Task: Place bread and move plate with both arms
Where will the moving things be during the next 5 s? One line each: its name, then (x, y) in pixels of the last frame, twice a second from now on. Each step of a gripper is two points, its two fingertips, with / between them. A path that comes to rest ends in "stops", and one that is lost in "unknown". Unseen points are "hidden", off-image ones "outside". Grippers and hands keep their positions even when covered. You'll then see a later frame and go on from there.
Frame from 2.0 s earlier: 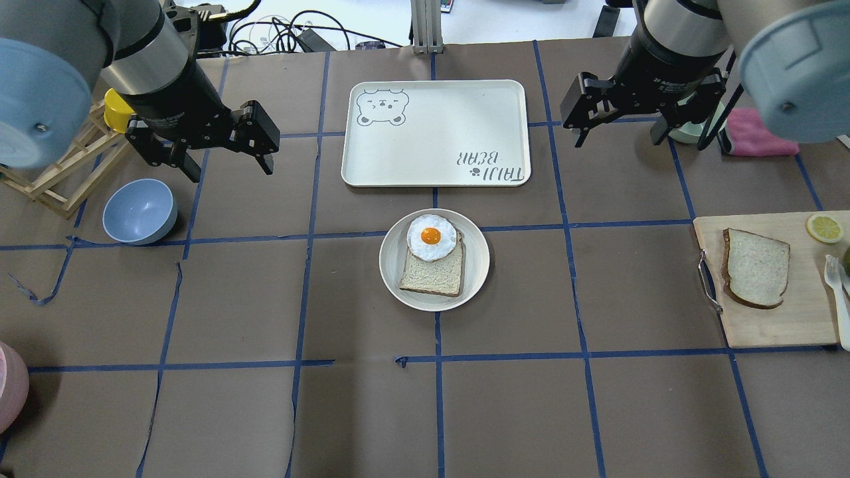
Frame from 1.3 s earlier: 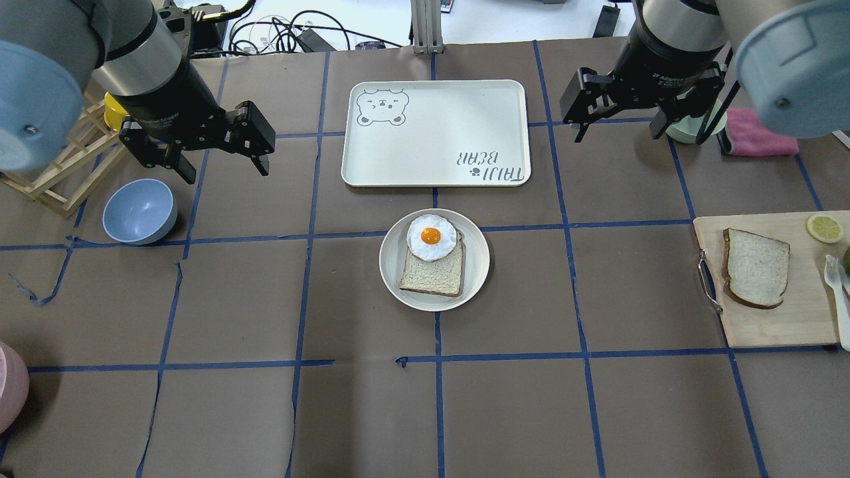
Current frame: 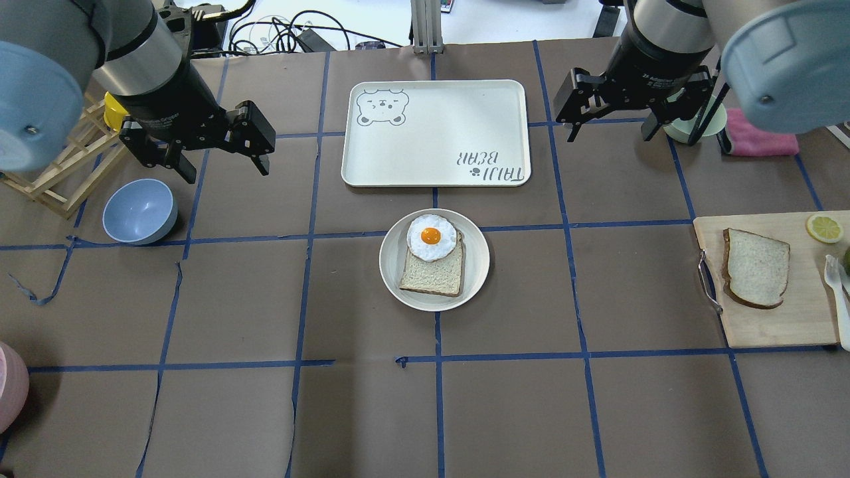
bread slice with dark crust: (756, 268) (756, 268) (756, 268) (756, 268) (756, 268) (756, 268) (756, 268) (760, 270) (757, 266) (743, 250) (729, 235)
robot's right gripper: (559, 131)/(628, 133) (569, 135)/(639, 137) (616, 162)/(687, 163) (705, 223)/(773, 223) (703, 225)/(764, 223) (708, 236)/(762, 235) (715, 262)/(764, 264) (725, 269)/(754, 270) (734, 276)/(741, 276) (738, 276)/(743, 276) (747, 253)/(752, 253)

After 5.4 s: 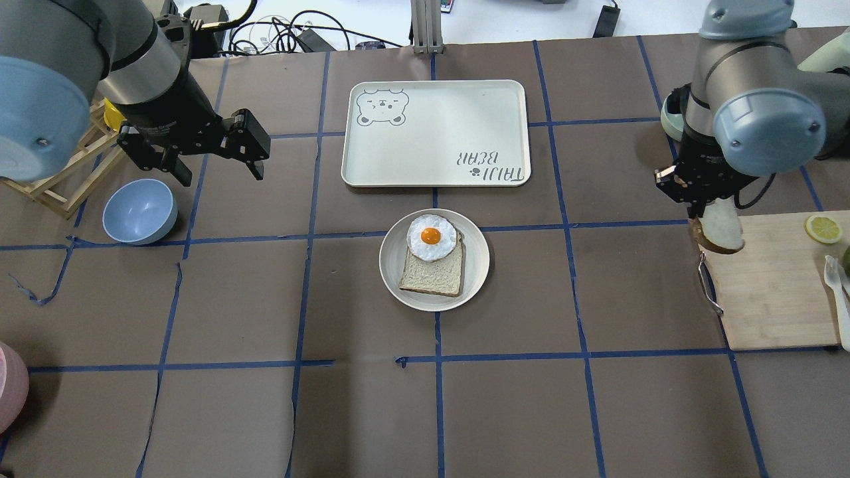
bread slice with dark crust: (719, 223) (582, 238) (449, 252) (435, 256) stops
robot's left gripper: (192, 181)/(258, 175) (192, 181)/(259, 175) (188, 182)/(255, 175) (186, 182)/(253, 175) (189, 185)/(255, 178) (192, 185)/(257, 179) (190, 189)/(254, 181) (233, 208)/(290, 198) (305, 214)/(353, 208) (348, 230)/(383, 226) (363, 241)/(393, 239)
robot's right gripper: (693, 214)/(697, 214) (527, 214)/(530, 214) (434, 240)/(437, 241) (414, 249)/(416, 249) (413, 248)/(416, 248) (405, 217)/(438, 223) (483, 177)/(537, 177) (520, 146)/(585, 145) (547, 141)/(616, 134) (538, 146)/(606, 138) (546, 147)/(614, 139)

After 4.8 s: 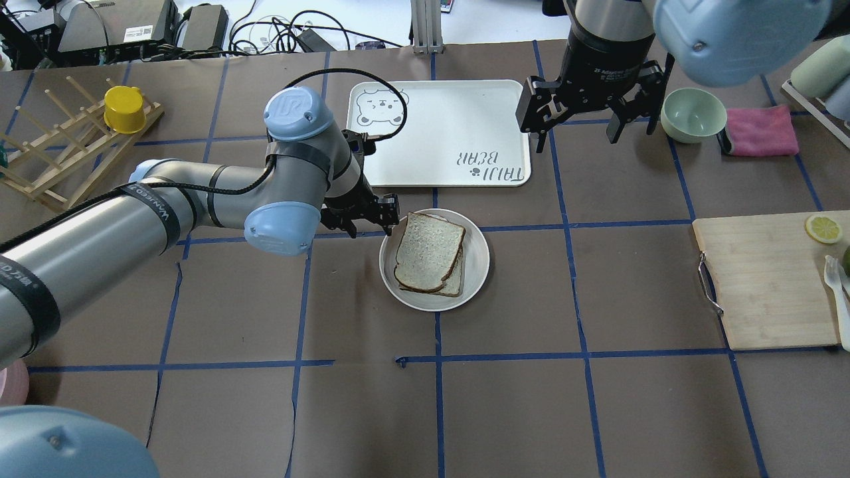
bread slice with dark crust: (429, 252) (429, 252) (431, 246) (428, 234) (425, 201) (423, 160) (432, 115) (438, 112) (439, 116) stops
round white plate: (434, 259) (435, 258) (435, 252) (431, 240) (426, 209) (422, 169) (429, 121) (434, 118) (436, 121) stops
square bread slice: (433, 263) (433, 262) (435, 255) (432, 243) (428, 211) (425, 171) (431, 124) (437, 120) (439, 124) stops
robot's left gripper: (359, 237)/(390, 235) (370, 247)/(397, 246) (382, 248)/(384, 247) (378, 238)/(380, 238) (374, 218)/(376, 218) (364, 164)/(366, 163) (376, 118)/(377, 118) (385, 121)/(387, 121) (379, 124)/(394, 120) (326, 111)/(369, 100) (262, 112)/(316, 104)
robot's right gripper: (543, 147)/(611, 139) (549, 147)/(618, 138) (566, 139)/(636, 129) (575, 135)/(646, 127) (576, 131)/(648, 124) (575, 120)/(646, 113) stops

